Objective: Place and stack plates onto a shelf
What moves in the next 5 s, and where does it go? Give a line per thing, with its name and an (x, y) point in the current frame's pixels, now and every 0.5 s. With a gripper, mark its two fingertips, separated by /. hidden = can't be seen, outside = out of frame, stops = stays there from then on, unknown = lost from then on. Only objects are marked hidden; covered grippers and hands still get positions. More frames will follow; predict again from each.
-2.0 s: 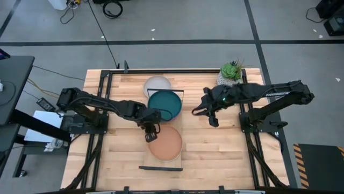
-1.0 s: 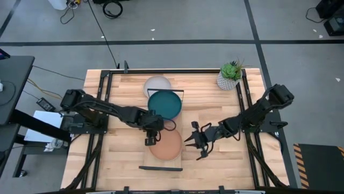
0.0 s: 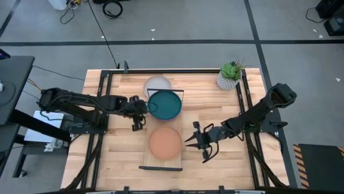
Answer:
white plate: (157, 88) (157, 88) (156, 88) (151, 90) (148, 85) (151, 82) (156, 123) (162, 142) (165, 148) (165, 148) (162, 147)
robot's left gripper: (146, 113)/(146, 117) (137, 88)/(139, 90) (142, 85)/(146, 87) (140, 85)/(142, 86) (137, 79)/(137, 79) (139, 64)/(139, 64) (154, 106)/(154, 106) (159, 125)/(159, 125) (161, 131)/(162, 134) (156, 142)/(155, 146) (156, 143)/(155, 147)
robot's right gripper: (185, 146)/(185, 142) (189, 142)/(188, 138) (189, 142)/(188, 138) (189, 142)/(188, 138) (189, 141)/(189, 137) (189, 141)/(189, 138) (194, 137)/(194, 133) (198, 134)/(197, 130) (197, 137)/(196, 133) (194, 140)/(194, 137) (194, 140)/(193, 136)

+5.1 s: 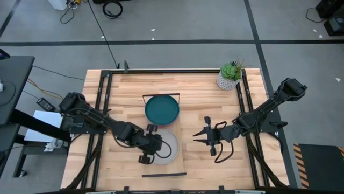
robot's left gripper: (159, 144)/(158, 149) (155, 153)/(155, 156) (160, 161)/(159, 163) (161, 157)/(161, 159) (164, 164)/(163, 166) (158, 150)/(157, 152) (149, 136)/(149, 137) (142, 128)/(142, 129) (138, 125)/(138, 126) stops
robot's right gripper: (194, 140)/(193, 136) (194, 140)/(193, 136) (193, 137)/(192, 134) (193, 138)/(192, 134) (193, 138)/(192, 134) (196, 134)/(196, 132) (206, 121)/(206, 120) (214, 113)/(214, 111) (219, 105)/(219, 103) (216, 106)/(216, 105) (217, 106)/(217, 105)

